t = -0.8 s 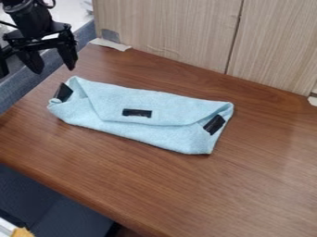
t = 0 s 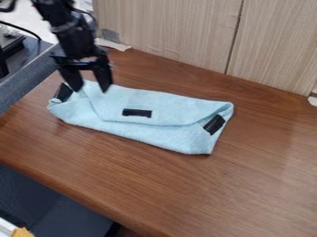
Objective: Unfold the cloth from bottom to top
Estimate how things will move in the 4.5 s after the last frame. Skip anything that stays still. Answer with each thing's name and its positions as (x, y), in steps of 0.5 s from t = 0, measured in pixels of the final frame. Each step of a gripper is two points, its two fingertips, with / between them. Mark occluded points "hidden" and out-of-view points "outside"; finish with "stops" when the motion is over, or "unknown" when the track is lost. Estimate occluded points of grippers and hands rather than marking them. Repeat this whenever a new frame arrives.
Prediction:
light blue cloth: (144, 116) (144, 116) (144, 116) (144, 116) (144, 116) (142, 108) (145, 104) (145, 108) (145, 109) (142, 108)
black robot gripper: (77, 91)/(105, 92) (95, 102)/(120, 106) (112, 114)/(135, 120) (117, 114)/(127, 119) (112, 110)/(119, 115) (122, 73)/(129, 77) (136, 60)/(143, 63) (137, 77)/(145, 80) (136, 79)/(153, 85) (131, 77)/(155, 83)

